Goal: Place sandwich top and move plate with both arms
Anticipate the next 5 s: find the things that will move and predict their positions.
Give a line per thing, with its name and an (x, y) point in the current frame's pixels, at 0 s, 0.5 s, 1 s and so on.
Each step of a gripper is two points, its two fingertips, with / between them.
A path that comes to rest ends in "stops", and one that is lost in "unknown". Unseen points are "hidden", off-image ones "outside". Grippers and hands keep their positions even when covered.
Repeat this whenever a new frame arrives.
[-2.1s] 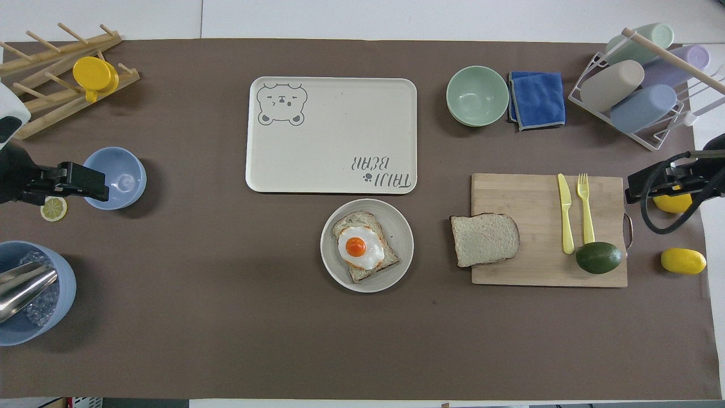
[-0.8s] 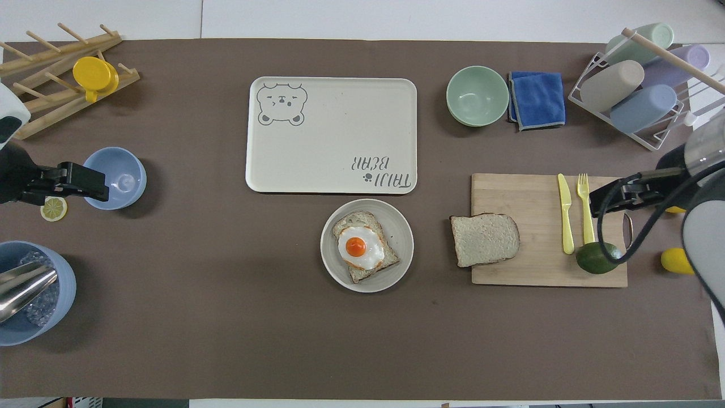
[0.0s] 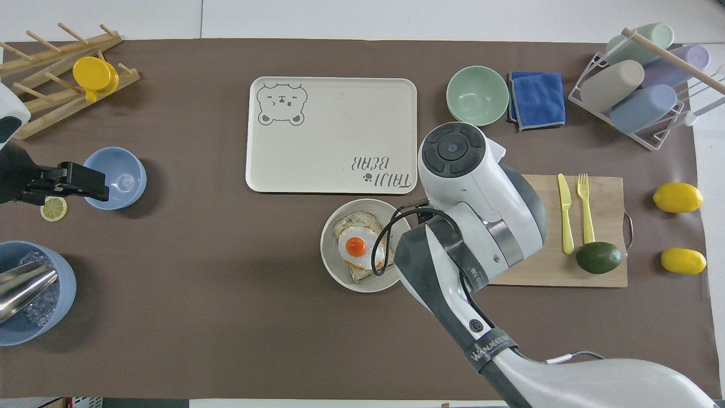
plain bread slice: hidden hidden hidden (485, 239) (476, 236) (436, 231) (375, 232) (366, 233) stops
robot's left gripper: (102, 192)/(41, 197) (102, 192)/(41, 197) (102, 192)/(41, 197) (102, 192)/(41, 197) (102, 192)/(41, 197) (102, 192)/(41, 197) (102, 192)/(41, 197) (102, 192)/(41, 197) (102, 192)/(41, 197) (102, 193)/(42, 197) (118, 196)/(58, 199)
robot's right gripper: (480, 208)/(435, 218) (478, 224)/(437, 233) (481, 236)/(441, 245) (482, 243)/(448, 252) (462, 252)/(457, 254) (426, 243)/(422, 244) (364, 251)/(361, 252) (346, 257)/(343, 258) (362, 247)/(327, 254) (438, 225)/(387, 225) (561, 214)/(500, 207)

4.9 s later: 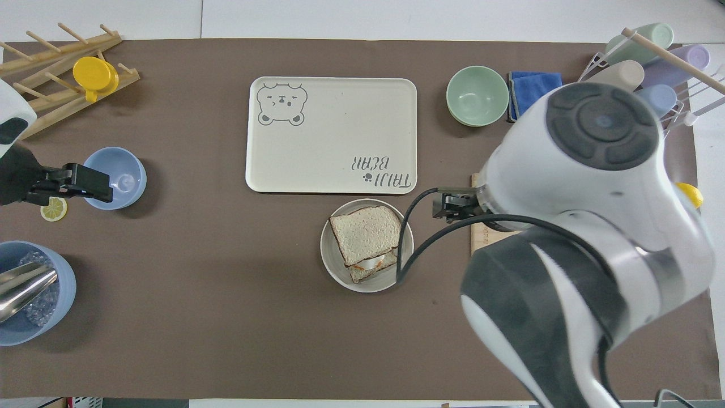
plain bread slice: (366, 233) (366, 233) (366, 233) (366, 233) (366, 233) (366, 233) (366, 233) (366, 233) (328, 190) (299, 120) (319, 113)
round white plate: (367, 245) (367, 245) (367, 245) (367, 245) (367, 245) (367, 245) (367, 245) (365, 246) (330, 206) (303, 135) (319, 126)
bread slice with fried egg: (365, 246) (365, 246) (365, 246) (365, 246) (365, 246) (365, 246) (365, 246) (364, 247) (330, 211) (304, 144) (321, 133)
robot's left gripper: (106, 194)/(46, 198) (192, 201)/(138, 206) (273, 219)/(227, 224) (314, 232)/(274, 237) (330, 246)/(296, 250) (333, 250)/(308, 254) (329, 253)/(317, 255) (324, 252)/(323, 253) (280, 214)/(278, 214) (252, 147)/(251, 148) (276, 135)/(275, 135)
robot's right gripper: (515, 220)/(457, 215) (627, 206)/(565, 203) (671, 199)/(611, 199) (671, 202)/(610, 202) (679, 202)/(616, 202) stops

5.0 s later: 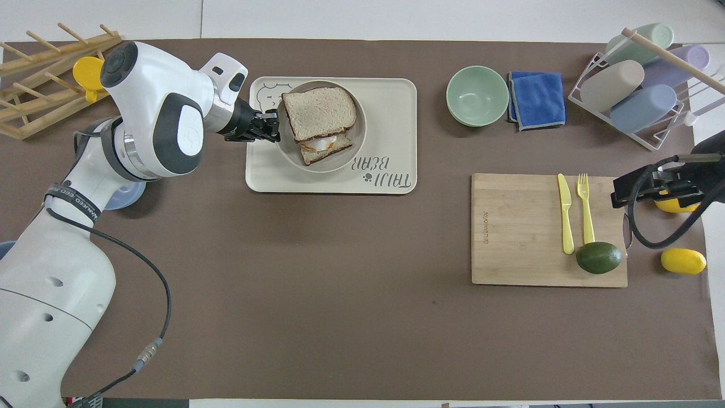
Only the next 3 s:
robot's left gripper: (276, 135)/(275, 135) (279, 140)/(277, 140) (283, 134)/(265, 139) (233, 105)/(198, 117) (114, 116)/(61, 127) (77, 184)/(15, 194) (94, 197)/(33, 205)

